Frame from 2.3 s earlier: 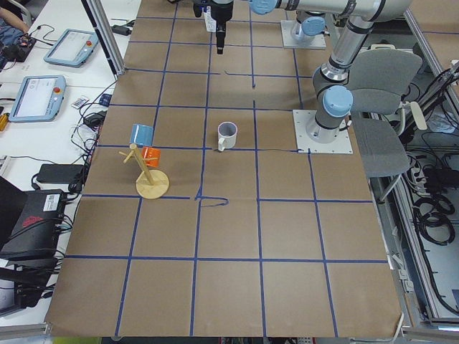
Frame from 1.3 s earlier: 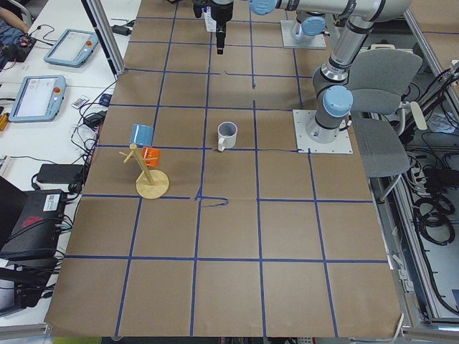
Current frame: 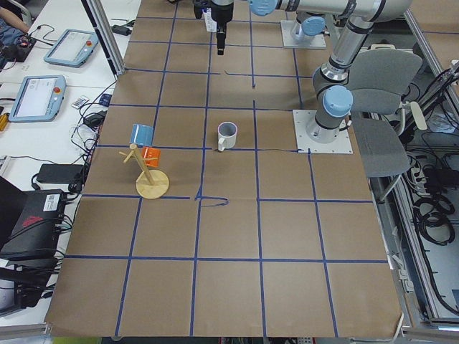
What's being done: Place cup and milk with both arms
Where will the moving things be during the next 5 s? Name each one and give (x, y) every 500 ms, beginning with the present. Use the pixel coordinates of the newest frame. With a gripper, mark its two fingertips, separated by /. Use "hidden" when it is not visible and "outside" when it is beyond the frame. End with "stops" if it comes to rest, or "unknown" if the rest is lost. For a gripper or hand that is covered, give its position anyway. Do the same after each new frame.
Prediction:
robot's left gripper: (221, 56)/(221, 42) (221, 57)/(221, 42) (221, 57)/(221, 42) (221, 58)/(221, 44) (221, 58)/(221, 44) (220, 59)/(220, 45) (218, 69)/(218, 54) (212, 99)/(213, 84) (224, 123)/(224, 109) (231, 130)/(231, 117) (232, 127)/(232, 125)
robot's right gripper: outside outside outside outside outside outside outside outside outside (209, 1)/outside (211, 5)/outside

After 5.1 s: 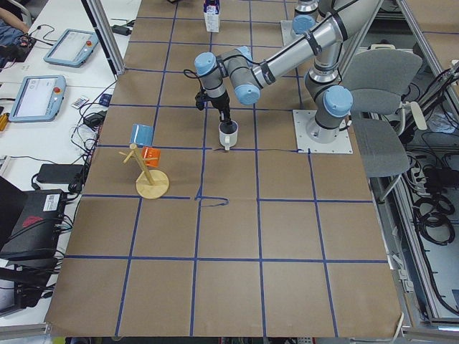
white mug: (228, 134) (225, 112) (226, 93) (232, 80) (237, 72) (240, 67) stops
blue and white milk carton: (212, 16) (212, 16) (212, 16) (212, 16) (212, 16) (212, 18) (213, 22) (217, 27) (226, 36) (230, 41) (234, 45)
robot's left gripper: (231, 126)/(231, 125) (224, 110)/(224, 109) (228, 81)/(228, 81) (239, 64)/(239, 63) (242, 62)/(242, 62) (241, 59)/(241, 59) (239, 58)/(239, 55) (227, 51)/(226, 38) (219, 48)/(218, 34) (215, 52)/(214, 38) (212, 54)/(212, 40)
robot's right gripper: (212, 6)/outside (213, 8)/(214, 1) (214, 8)/(215, 4) (214, 8)/(215, 4) (214, 7)/(215, 4) (214, 10)/(214, 8) (216, 16)/(216, 13) (220, 20)/(220, 17) (229, 31)/(229, 28) (234, 38)/(234, 35) (237, 41)/(237, 38)

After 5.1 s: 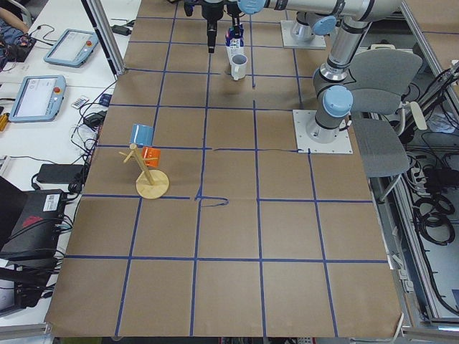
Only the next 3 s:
robot's right gripper: (237, 41)/(237, 38) (238, 42)/(237, 36) (225, 30)/(225, 21) outside outside stops

